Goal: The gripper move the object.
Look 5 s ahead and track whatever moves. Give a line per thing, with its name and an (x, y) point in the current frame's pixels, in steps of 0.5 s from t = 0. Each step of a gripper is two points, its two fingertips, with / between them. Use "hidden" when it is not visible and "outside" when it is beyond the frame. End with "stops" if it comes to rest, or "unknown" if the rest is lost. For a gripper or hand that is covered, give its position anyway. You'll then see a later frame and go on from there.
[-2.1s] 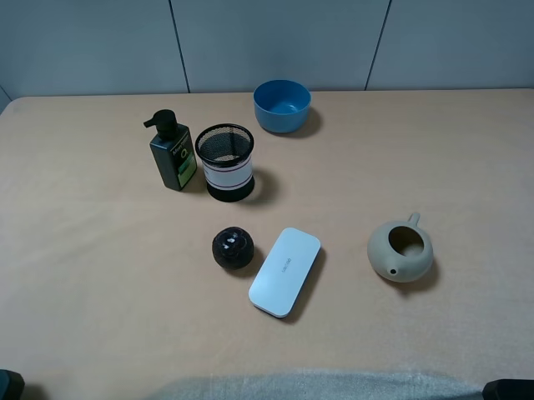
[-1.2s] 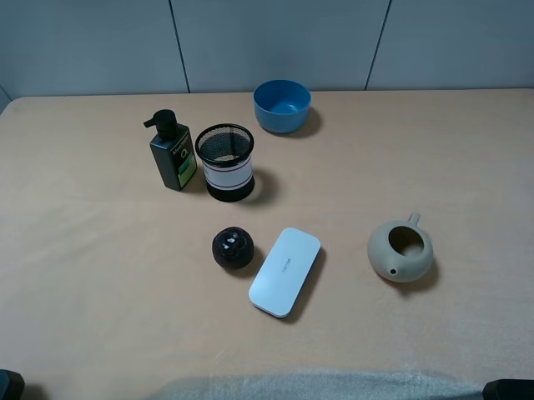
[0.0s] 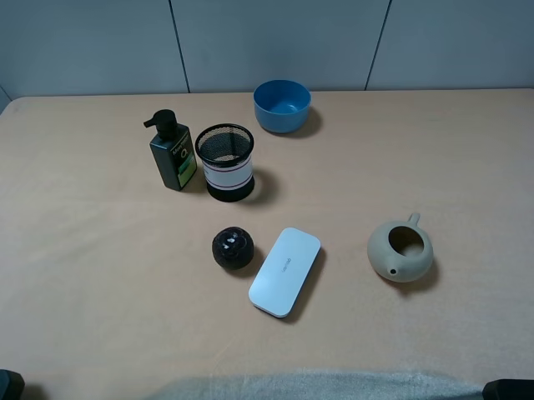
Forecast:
black robot gripper: outside outside (486, 188)/(532, 198) (453, 199)/(530, 208) (428, 218)/(502, 228) (410, 228)/(479, 238) (402, 246)/(468, 254) (400, 255)/(461, 264) (398, 262)/(454, 272) (412, 261)/(437, 267) (421, 261)/(431, 264)

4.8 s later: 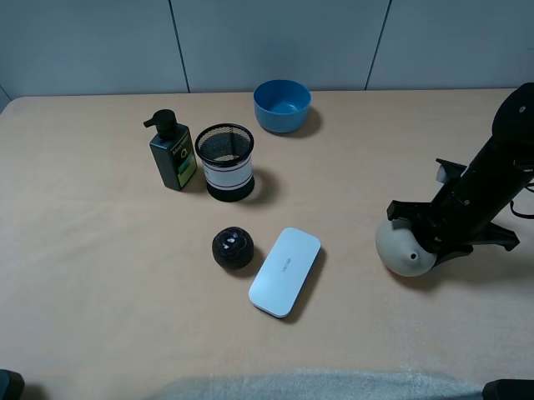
gray-green ceramic teapot: (406, 244) (407, 244) (413, 232) (421, 203) (427, 152) (428, 106) (416, 80) (386, 74) (365, 79) (354, 87) (347, 97)
black robot gripper: (421, 261)/(431, 264) (421, 260)/(431, 264) (429, 247)/(439, 251) (439, 218)/(450, 221) (446, 165)/(457, 168) (448, 117)/(459, 120) (435, 90)/(445, 94) (401, 83)/(411, 86) (379, 88)/(388, 90) (365, 95)/(375, 97) (357, 103)/(366, 105)

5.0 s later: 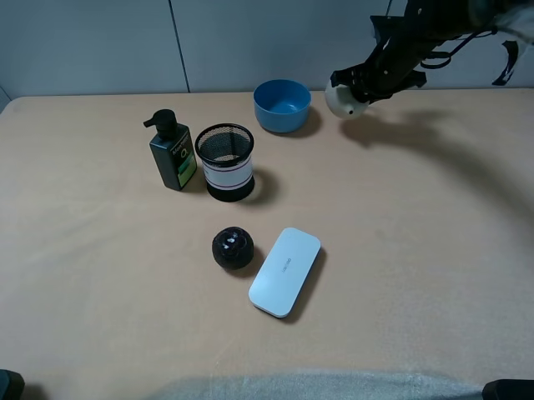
gray-green ceramic teapot: (347, 97) (346, 105) (338, 112) stops
black robot gripper: (357, 103)/(366, 105) (355, 111)/(365, 113) (341, 112)/(374, 114) (336, 109)/(380, 112) (337, 102)/(383, 101) (340, 88)/(390, 87) (358, 73)/(415, 73) (377, 58)/(440, 58) (395, 43)/(466, 44) outside outside

